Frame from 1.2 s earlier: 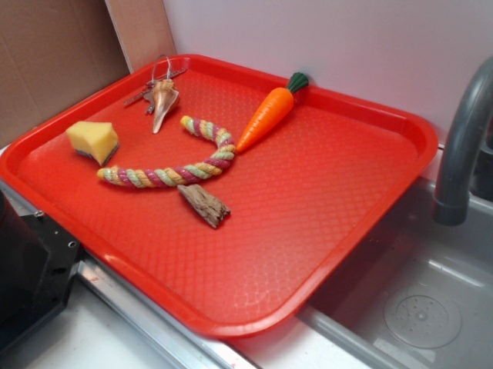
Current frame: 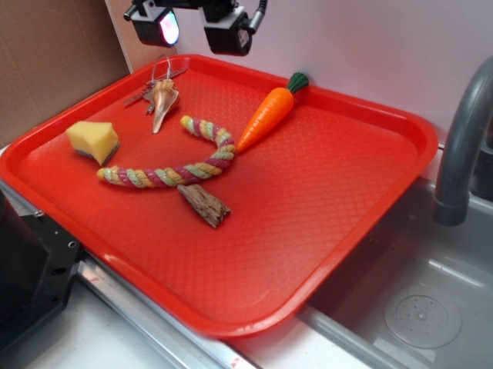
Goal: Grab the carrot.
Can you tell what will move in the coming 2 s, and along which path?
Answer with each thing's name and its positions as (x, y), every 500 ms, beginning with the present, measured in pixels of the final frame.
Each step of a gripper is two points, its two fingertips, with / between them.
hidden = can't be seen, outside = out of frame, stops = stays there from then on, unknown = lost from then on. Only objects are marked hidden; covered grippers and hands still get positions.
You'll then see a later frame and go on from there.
orange toy carrot: (272, 112) (272, 112) (272, 112) (275, 105) (292, 71)
robot's right gripper: (186, 59)/(241, 65) (213, 70)/(267, 76) (259, 100)/(307, 107) (272, 121)/(307, 127) (283, 88)/(323, 101)

